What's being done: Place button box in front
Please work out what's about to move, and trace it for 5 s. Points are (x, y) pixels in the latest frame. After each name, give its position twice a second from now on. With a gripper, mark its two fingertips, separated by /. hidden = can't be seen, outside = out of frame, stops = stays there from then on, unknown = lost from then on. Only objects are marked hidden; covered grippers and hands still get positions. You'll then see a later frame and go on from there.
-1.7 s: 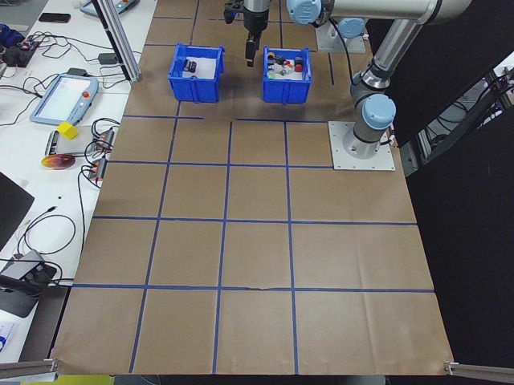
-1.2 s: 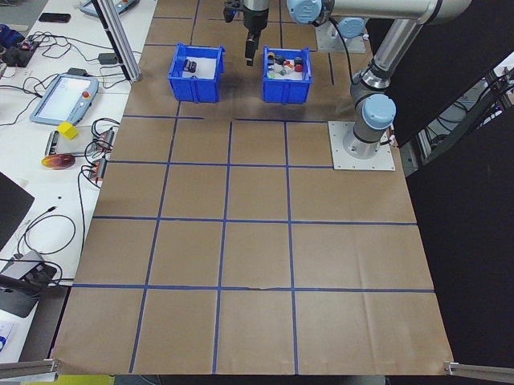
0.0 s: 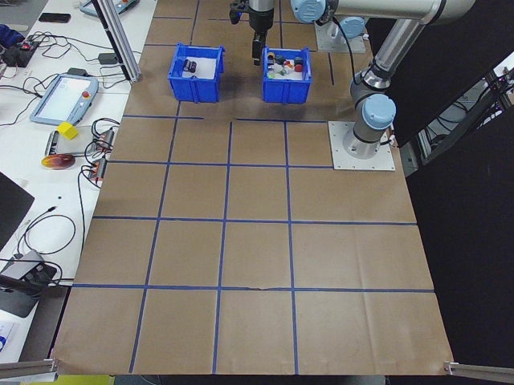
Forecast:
blue bin with colored buttons: (287, 75) (287, 75) (287, 75) (287, 75) (287, 75) (287, 75) (287, 75) (286, 75) (284, 74) (281, 72) (256, 69)
blue bin with black parts on white foam: (196, 73) (196, 73) (196, 73) (196, 73) (196, 73) (196, 73) (193, 70) (190, 65) (192, 40) (195, 15) (209, 6)
left gripper: outside outside (210, 21)/(230, 27) (209, 32)/(229, 37) (209, 48)/(227, 50) (208, 64)/(226, 64) (208, 62)/(220, 62) (209, 56)/(214, 57) outside outside outside
right gripper: (257, 65)/(256, 60) (267, 63)/(261, 55) (278, 61)/(265, 50) (289, 63)/(273, 52) (300, 66)/(283, 58) (312, 68)/(292, 64) (313, 69)/(298, 66) (312, 69)/(303, 66) (309, 66)/(301, 64) (305, 63)/(300, 62) (282, 60)/(276, 59)

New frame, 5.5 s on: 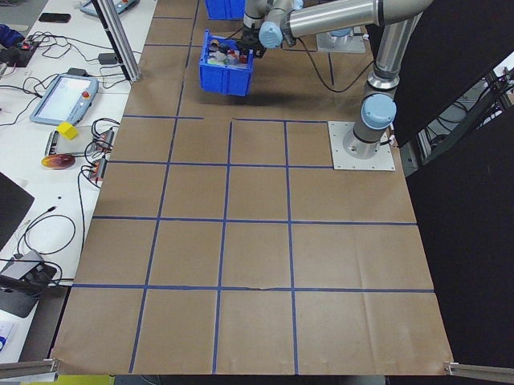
blue bin with colored buttons: (226, 65) (211, 66) (197, 68) (193, 69) (195, 70) stops
blue bin with black parts on white foam: (226, 2) (230, 2) (233, 3) (235, 3) (236, 3) (239, 3) (242, 5) (250, 12) (258, 20) (263, 36) (267, 49)
left gripper: outside outside outside outside outside outside outside outside (277, 9)/(282, 9) (283, 25)/(288, 25) (287, 38)/(291, 38)
right gripper: (253, 58)/(247, 56) (238, 59)/(232, 58) (222, 61)/(217, 60) (219, 63)/(213, 62) (220, 63)/(214, 62) (222, 62)/(215, 61) (226, 61)/(217, 58) (236, 57)/(221, 50) (248, 56)/(230, 47) (264, 66)/(258, 58) (270, 71)/(269, 65)

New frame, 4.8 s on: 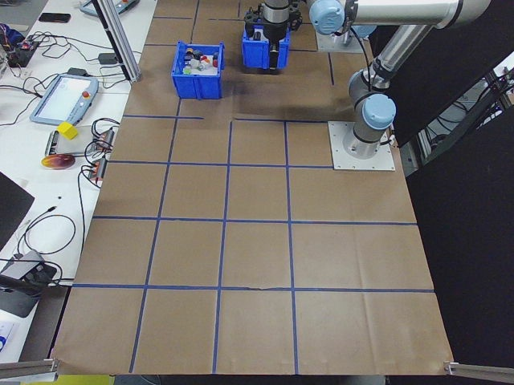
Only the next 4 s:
blue bin with black parts on white foam: (266, 44) (268, 55) (269, 64) stops
left gripper: (286, 33)/(291, 33) (287, 44)/(292, 44) (287, 49)/(293, 49) (283, 36)/(293, 38) (279, 23)/(292, 27) outside outside outside outside
right gripper: (273, 71)/(272, 64) (266, 72)/(265, 66) (260, 71)/(259, 66) (256, 67)/(256, 62) (252, 64)/(252, 59) (259, 63)/(259, 59) (261, 64)/(261, 59) stops

